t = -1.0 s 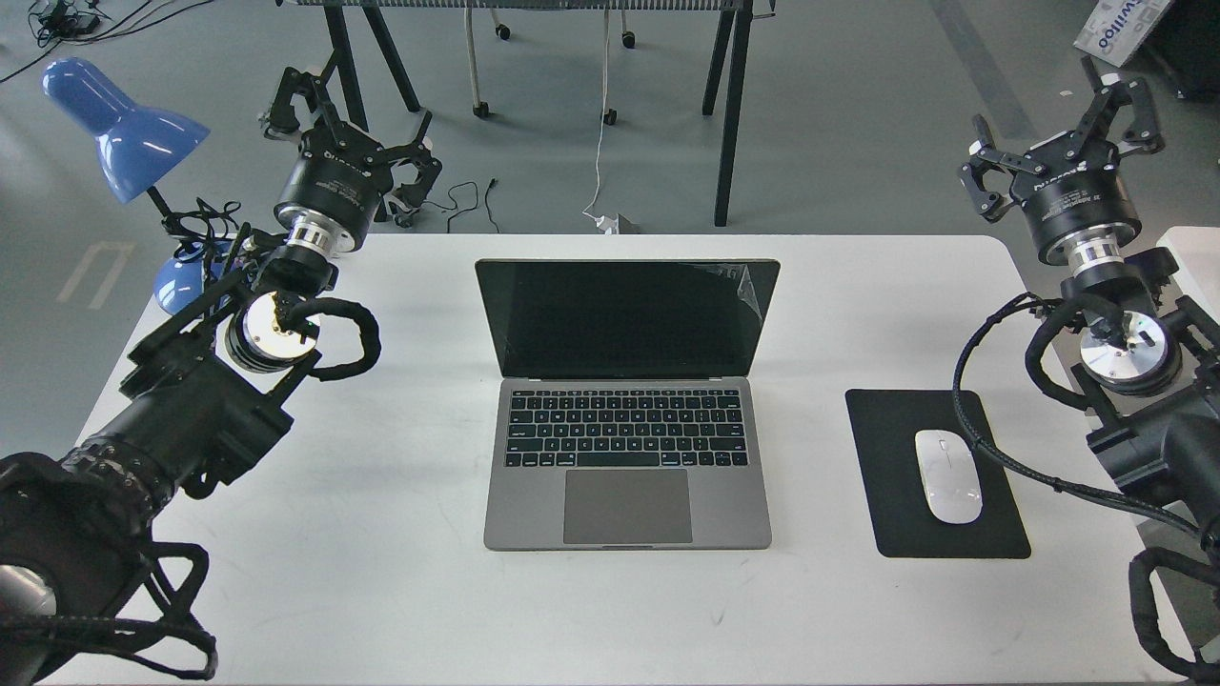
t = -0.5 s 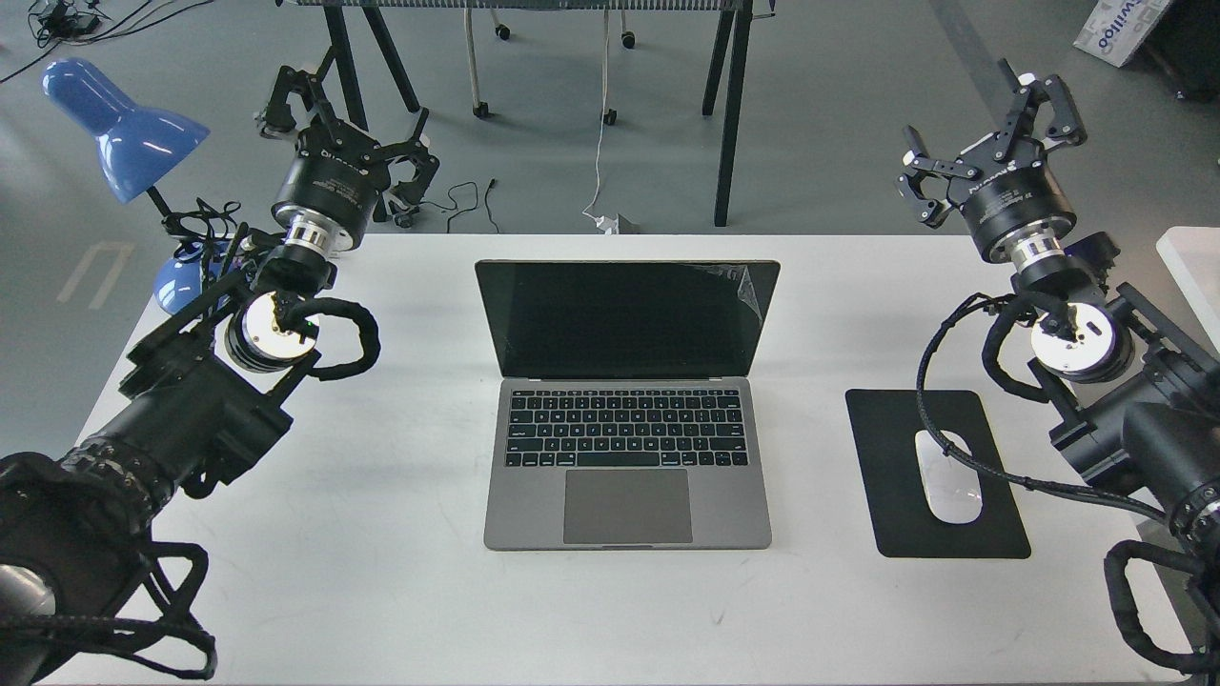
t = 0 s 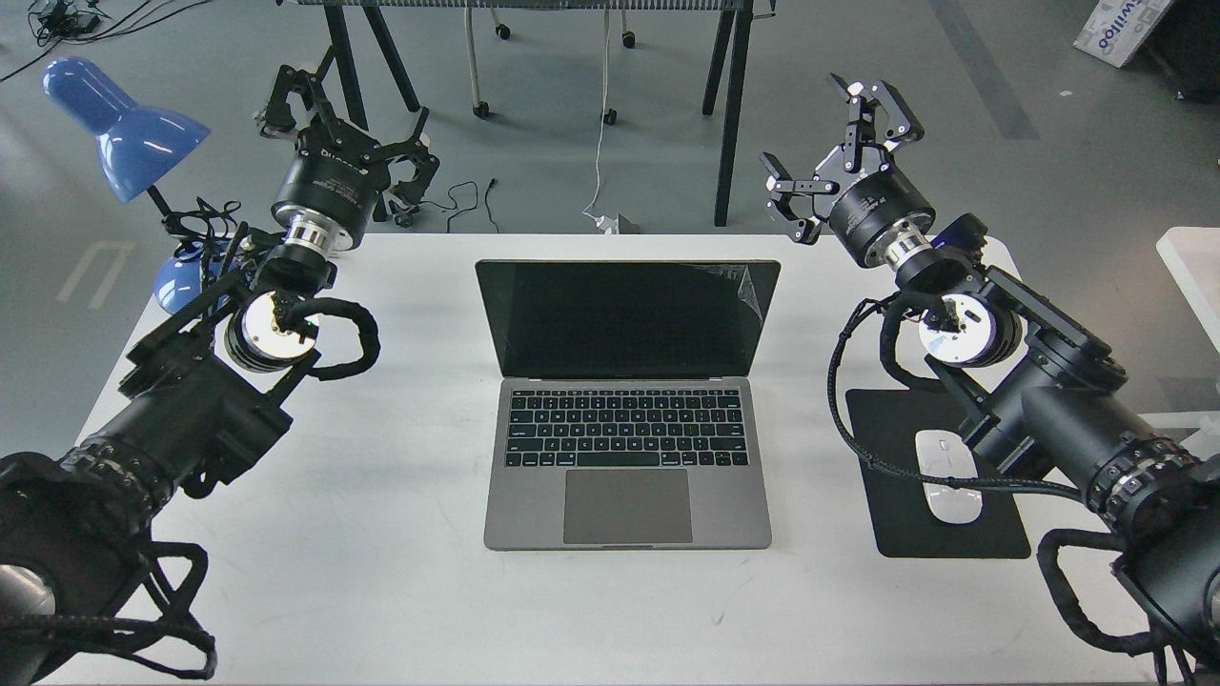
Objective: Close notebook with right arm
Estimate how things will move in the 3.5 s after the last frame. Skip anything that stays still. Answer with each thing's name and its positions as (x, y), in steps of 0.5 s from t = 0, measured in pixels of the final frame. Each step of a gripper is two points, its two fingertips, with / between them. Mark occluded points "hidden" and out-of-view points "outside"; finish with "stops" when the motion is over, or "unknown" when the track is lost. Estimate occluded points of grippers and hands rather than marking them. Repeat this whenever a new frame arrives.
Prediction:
grey laptop: (627, 404) (627, 431) (627, 459) stops
robot's right gripper: (834, 80)/(771, 152) (794, 157)/(743, 233) (775, 250)/(740, 327) (736, 365)/(725, 438) (736, 406)/(736, 476) (735, 401)/(735, 470) (846, 182)/(799, 258) (1034, 58)/(936, 116)

